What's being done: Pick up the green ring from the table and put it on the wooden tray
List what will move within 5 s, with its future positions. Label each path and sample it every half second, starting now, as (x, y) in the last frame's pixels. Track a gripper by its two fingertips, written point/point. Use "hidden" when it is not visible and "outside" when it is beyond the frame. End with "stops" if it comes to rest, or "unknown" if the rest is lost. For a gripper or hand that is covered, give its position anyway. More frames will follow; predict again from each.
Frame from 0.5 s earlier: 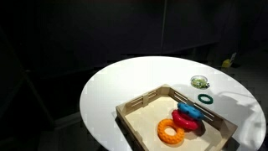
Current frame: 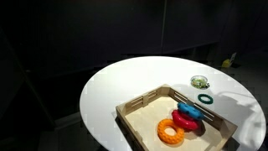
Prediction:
gripper: outside outside outside/(266, 51) (263, 47)/(245, 51) (253, 52)/(235, 58) (252, 54)/(234, 59) (237, 65)/(221, 69) (224, 82)/(209, 85) (221, 91)/(206, 95) (216, 93)/(203, 99) (213, 95)/(200, 100)

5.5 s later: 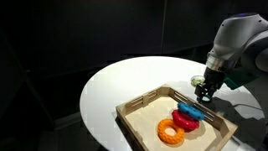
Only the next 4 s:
green ring: (205, 99) (200, 94) (197, 96) (193, 98) (189, 99) stops
gripper: (209, 96)/(199, 100) (205, 93)/(195, 96) (199, 91)/(188, 93) (194, 91)/(182, 92) (199, 95)/(184, 97) (206, 93)/(191, 98) (214, 82)/(199, 87) (230, 73)/(215, 78) (248, 56)/(233, 62)

